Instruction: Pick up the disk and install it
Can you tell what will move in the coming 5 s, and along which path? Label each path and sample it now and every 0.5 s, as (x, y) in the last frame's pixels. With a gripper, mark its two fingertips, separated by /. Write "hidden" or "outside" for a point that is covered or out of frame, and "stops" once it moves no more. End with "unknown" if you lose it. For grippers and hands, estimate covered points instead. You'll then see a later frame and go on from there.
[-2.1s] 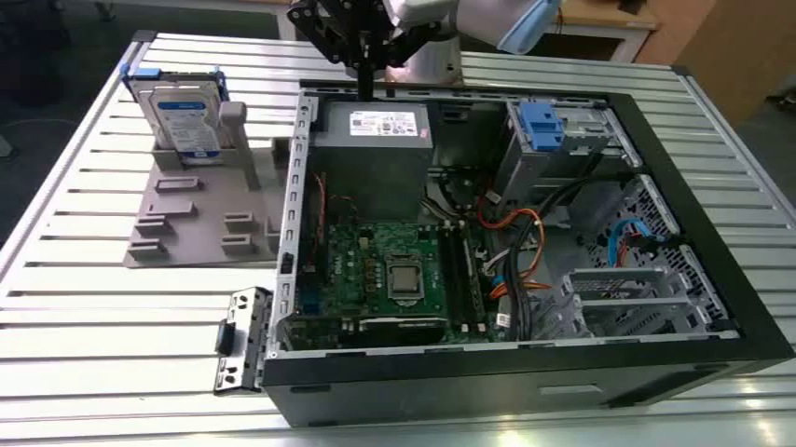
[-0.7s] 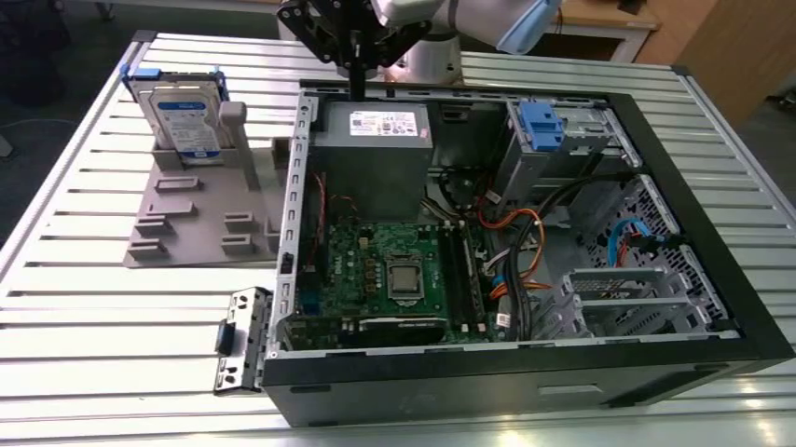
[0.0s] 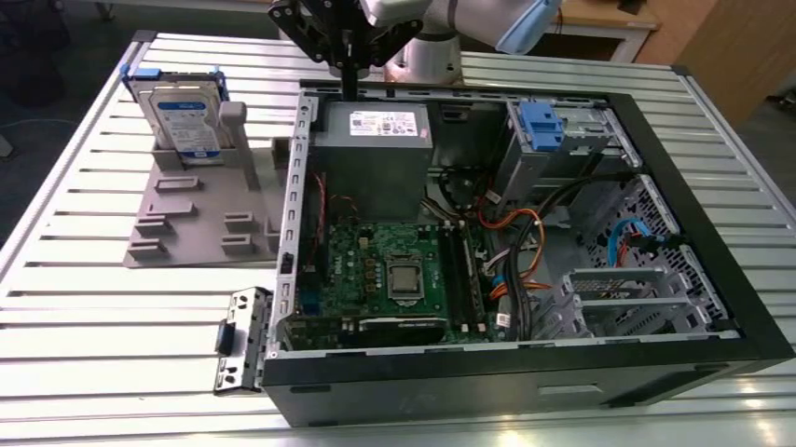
gripper: (352, 98)/(352, 98) (348, 97)/(347, 97) (345, 97)/(345, 97) (342, 97)/(342, 97) (340, 97)/(339, 97) (337, 97)/(337, 97) (334, 97)/(334, 97) (332, 97)/(332, 97) (329, 97)/(329, 97) stops

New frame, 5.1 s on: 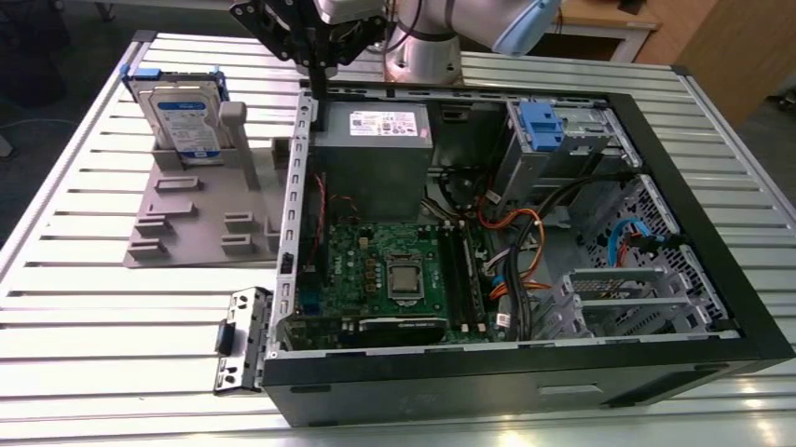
gripper: (323, 97)/(323, 97) (320, 96)/(320, 96) (318, 96)/(318, 96) (316, 96)/(315, 96) (312, 96)/(312, 96) (308, 96)/(308, 96) (305, 96)/(305, 96) (302, 96)/(302, 96) (299, 96)/(299, 96) stops

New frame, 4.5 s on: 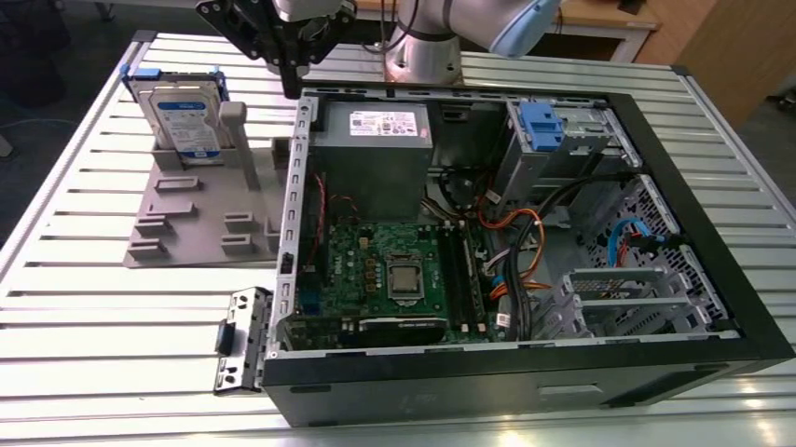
gripper: (296, 96)/(296, 96) (293, 96)/(293, 96) (290, 96)/(290, 96) (287, 96)/(286, 96) (284, 95)/(284, 95) (281, 95)/(281, 95) (278, 95)/(278, 95) (276, 95)/(276, 95) (273, 95)/(273, 95) stops

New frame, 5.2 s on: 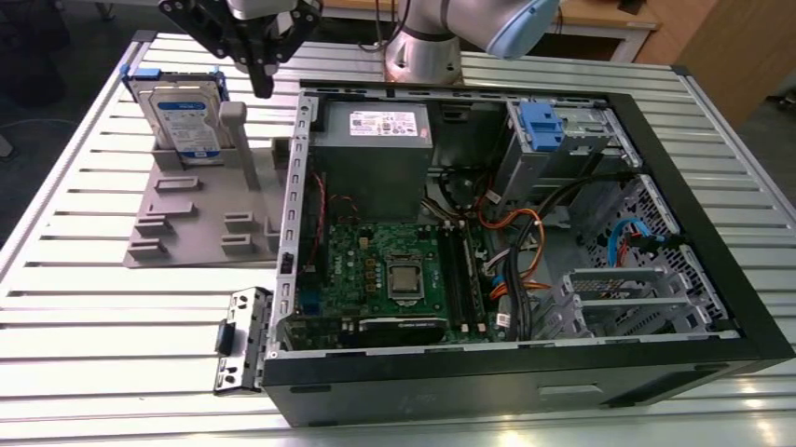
gripper: (267, 95)/(267, 95) (265, 95)/(265, 95) (263, 95)/(263, 95) (260, 95)/(260, 95) (257, 95)/(256, 95) (254, 95)/(254, 95) (251, 94)/(251, 94) (249, 94)/(248, 94) (246, 94)/(246, 94) stops

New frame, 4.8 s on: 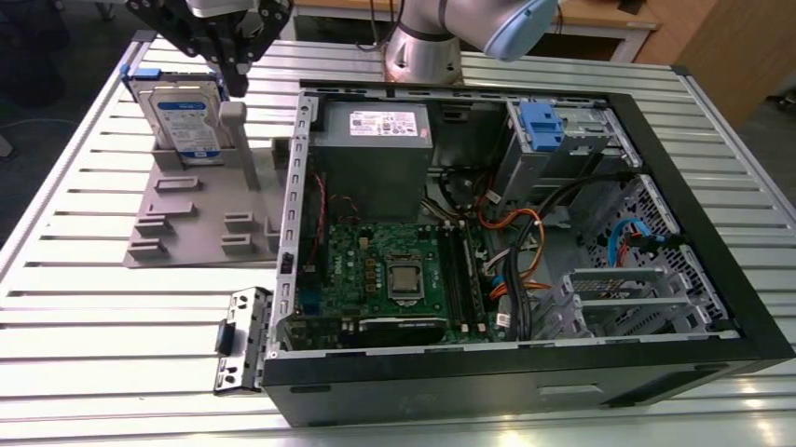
gripper: (242, 94)/(242, 94) (239, 94)/(239, 94) (237, 94)/(237, 94) (234, 94)/(234, 94) (231, 94)/(231, 94) (229, 94)/(229, 94) (227, 94)/(227, 94) (224, 94)/(224, 94) (222, 93)/(222, 93) stops

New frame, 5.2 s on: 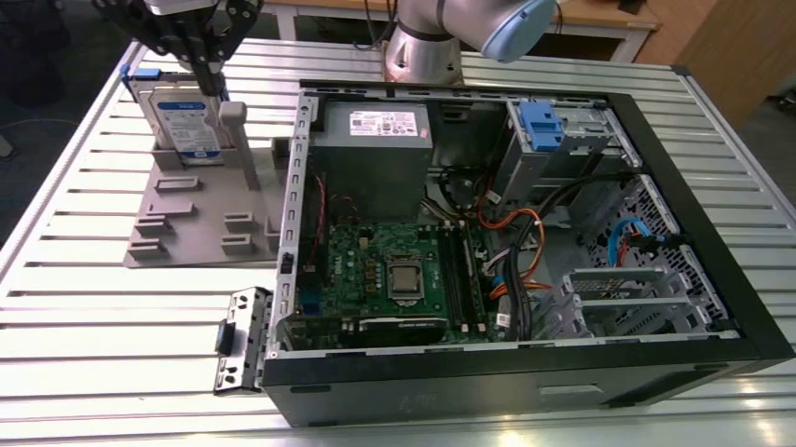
gripper: (216, 93)/(216, 93) (213, 93)/(213, 93) (209, 93)/(208, 93) (202, 93)/(202, 93) (196, 94)/(196, 94) (192, 93)/(191, 93) (190, 89)/(189, 89) (186, 88)/(185, 88) (181, 88)/(181, 88) stops

